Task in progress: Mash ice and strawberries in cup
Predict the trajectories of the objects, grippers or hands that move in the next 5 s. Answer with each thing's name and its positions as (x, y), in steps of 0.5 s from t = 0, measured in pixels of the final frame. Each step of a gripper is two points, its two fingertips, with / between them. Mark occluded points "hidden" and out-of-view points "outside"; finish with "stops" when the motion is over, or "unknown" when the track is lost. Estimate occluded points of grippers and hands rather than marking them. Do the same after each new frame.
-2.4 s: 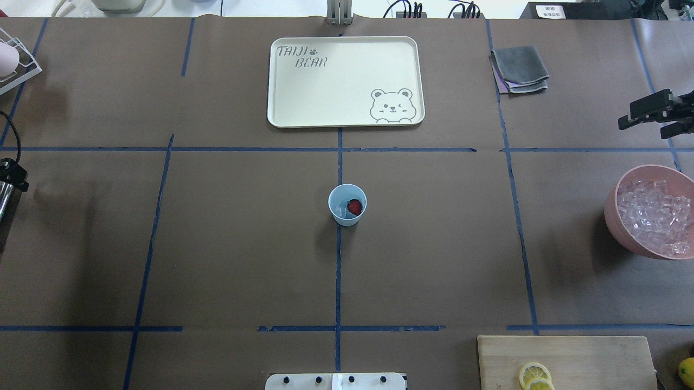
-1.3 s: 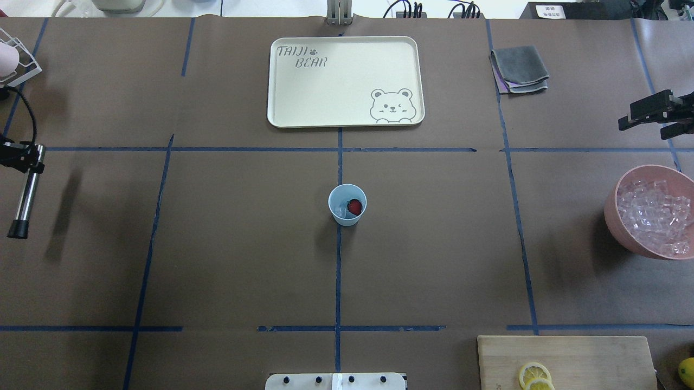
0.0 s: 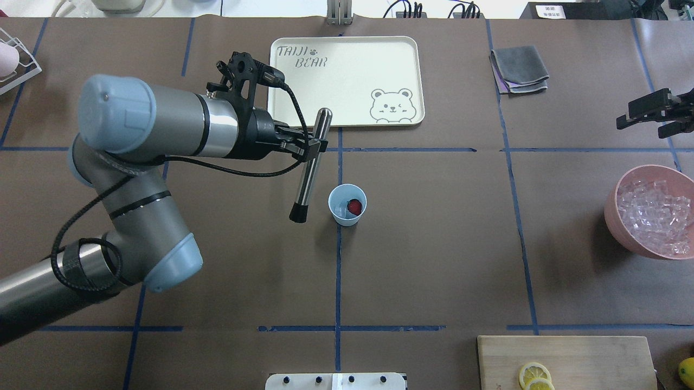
steel muddler with black tip: (311, 166) (338, 157) (364, 149) (361, 166) (359, 181) (358, 183) (356, 185) (355, 187) (359, 183) (361, 172) (335, 162)
robot's left gripper: (315, 143)/(325, 148) (362, 121)/(375, 129) (366, 126)/(378, 135) (361, 150)/(373, 160) (361, 165)/(372, 175) (358, 168)/(369, 178) (358, 171)/(369, 181) (356, 172)/(367, 182) (360, 167)/(372, 177) (362, 154)/(374, 166) (339, 138)/(352, 150)

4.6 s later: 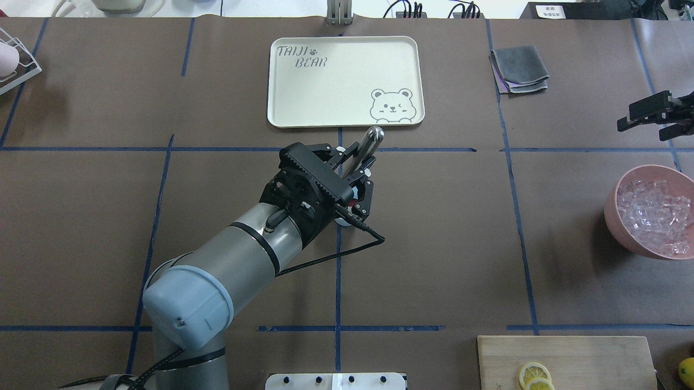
steel muddler with black tip: (360, 169) (321, 161) (251, 160) (168, 171) (66, 195) (6, 215) stops
robot's left gripper: (360, 148)/(373, 160) (322, 143)/(336, 154) (250, 137)/(263, 145) (167, 137)/(179, 144) (59, 160)/(72, 164) (0, 197)/(15, 198) outside/(12, 202) (0, 200)/(14, 202) (3, 200)/(17, 202) (5, 199)/(20, 201) outside/(37, 192)

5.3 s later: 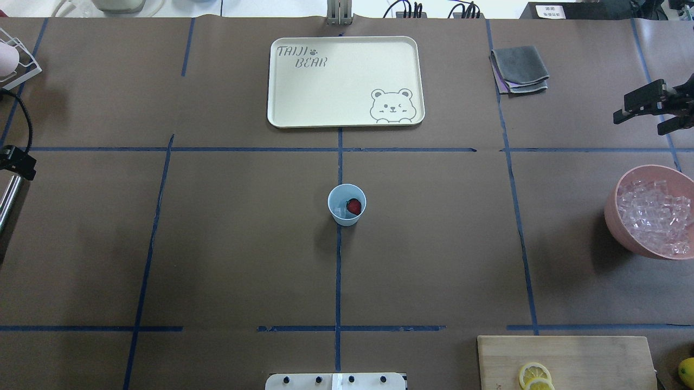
robot's left gripper: outside/(31, 177) outside outside outside outside outside outside outside outside stops
robot's right gripper: (616, 119)/(657, 129) (670, 126)/outside outside outside outside outside outside outside outside outside outside

